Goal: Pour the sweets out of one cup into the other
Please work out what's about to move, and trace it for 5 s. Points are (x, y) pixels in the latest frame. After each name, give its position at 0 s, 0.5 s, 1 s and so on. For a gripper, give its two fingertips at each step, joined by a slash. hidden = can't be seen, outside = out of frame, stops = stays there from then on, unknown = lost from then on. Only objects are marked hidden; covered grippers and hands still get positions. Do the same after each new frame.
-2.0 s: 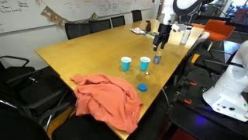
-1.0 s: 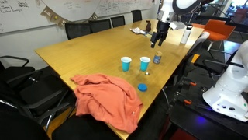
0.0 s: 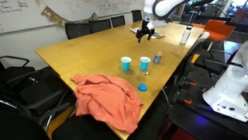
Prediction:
turquoise plastic cup: (145, 63) (145, 63) (145, 63) (145, 63) (145, 63) (145, 63) (145, 63) (144, 62) (143, 59) (139, 51) (135, 46)
gripper: (148, 40)/(139, 42) (148, 40)/(139, 43) (151, 43)/(142, 46) (152, 49)/(143, 51) (153, 54)/(145, 56) (154, 57)/(147, 59) (151, 60)/(145, 62) (148, 61)/(147, 62) (147, 58)/(146, 58) (143, 48)/(143, 48) (139, 42)/(138, 42)

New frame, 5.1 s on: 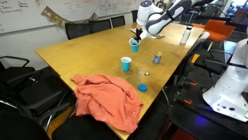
gripper: (138, 42)/(138, 42) (136, 43)/(136, 43) (135, 46)/(135, 46) (135, 47)/(135, 48) (134, 46)/(134, 47) (133, 46)/(133, 46) (132, 44)/(132, 45) (132, 42)/(132, 42) stops

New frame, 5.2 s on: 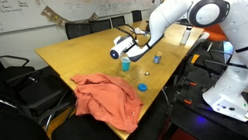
gripper: (130, 42)/(130, 43) (130, 45)/(130, 46) (130, 47)/(130, 48) (127, 49)/(128, 50) (127, 48)/(127, 48) (126, 47)/(127, 47) (126, 47)/(126, 47) (125, 47)/(125, 47) (124, 46)/(125, 47) (125, 46)/(125, 46) (130, 42)/(130, 43)

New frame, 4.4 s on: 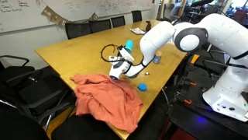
turquoise plastic cup: (128, 46) (132, 44) hidden (134, 51) (130, 54) (127, 52) (127, 52) (133, 53) (136, 56) (138, 58) (140, 58)
gripper: (125, 46)/(125, 47) (129, 43)/(129, 44) (133, 41)/(133, 42) (134, 46)/(134, 46) (132, 51)/(132, 51) (130, 49)/(130, 49) (130, 50)/(130, 50) (137, 50)/(137, 50) (140, 53)/(140, 54) (141, 56)/(140, 56) (143, 49)/(138, 50)

